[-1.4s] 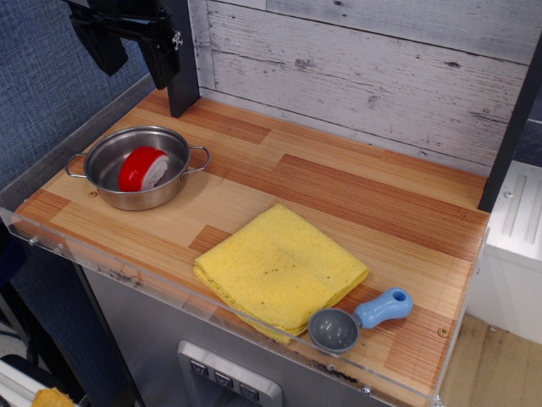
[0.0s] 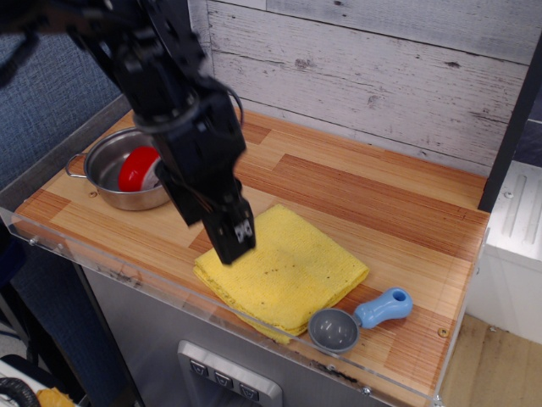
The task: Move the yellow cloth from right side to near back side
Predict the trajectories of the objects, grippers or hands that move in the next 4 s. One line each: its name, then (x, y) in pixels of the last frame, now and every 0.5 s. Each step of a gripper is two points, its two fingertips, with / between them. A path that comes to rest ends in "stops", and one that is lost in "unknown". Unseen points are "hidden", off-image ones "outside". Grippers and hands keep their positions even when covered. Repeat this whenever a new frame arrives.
yellow cloth: (281, 270) (281, 270) (282, 271) (293, 262) (335, 231) (382, 200) (407, 187) (403, 201) (402, 203)
black robot gripper: (191, 223)/(231, 260) (221, 250)/(258, 291) (241, 254)/(277, 296) (258, 245)/(294, 287) (300, 216)/(338, 252) (346, 186)/(388, 217) (373, 173)/(416, 202) (366, 175)/(412, 202) (362, 129)/(415, 151)

